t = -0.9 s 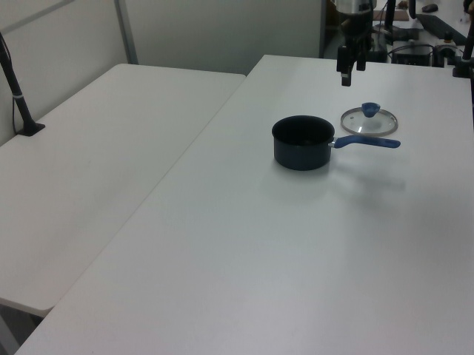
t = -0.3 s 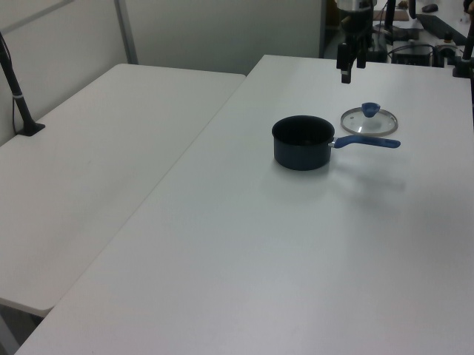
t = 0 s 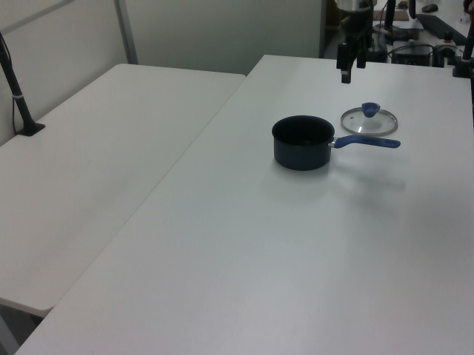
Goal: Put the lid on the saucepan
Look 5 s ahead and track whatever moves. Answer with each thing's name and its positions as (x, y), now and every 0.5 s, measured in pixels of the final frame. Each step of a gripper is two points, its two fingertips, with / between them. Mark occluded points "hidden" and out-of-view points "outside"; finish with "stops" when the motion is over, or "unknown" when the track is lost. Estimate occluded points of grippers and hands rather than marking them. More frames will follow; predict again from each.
glass lid with blue knob: (370, 121) (370, 121) (370, 121) (370, 121) (370, 121) (370, 121) (370, 121) (370, 119) (371, 107) (358, 81) (334, 92)
gripper: (360, 69)/(346, 83) (365, 66)/(350, 80) (376, 60)/(363, 73) (381, 68)/(369, 81) (377, 89)/(365, 103) (376, 102)/(368, 117) (374, 106)/(368, 119) (374, 108)/(368, 119) (378, 94)/(373, 104) (367, 67)/(359, 76) (340, 76)/(331, 86)

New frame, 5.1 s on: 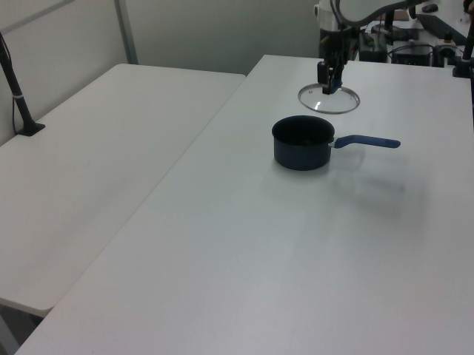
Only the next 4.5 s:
glass lid with blue knob: (329, 98) (315, 122) (312, 127) (308, 127) (305, 127) stops
gripper: (337, 83)/(327, 93) (322, 106)/(312, 117) (320, 113)/(309, 125) (315, 112)/(303, 123) (313, 113)/(301, 123) (312, 115)/(300, 126) (314, 111)/(297, 126) (318, 85)/(299, 98) (351, 72)/(337, 85) (358, 72)/(346, 86)

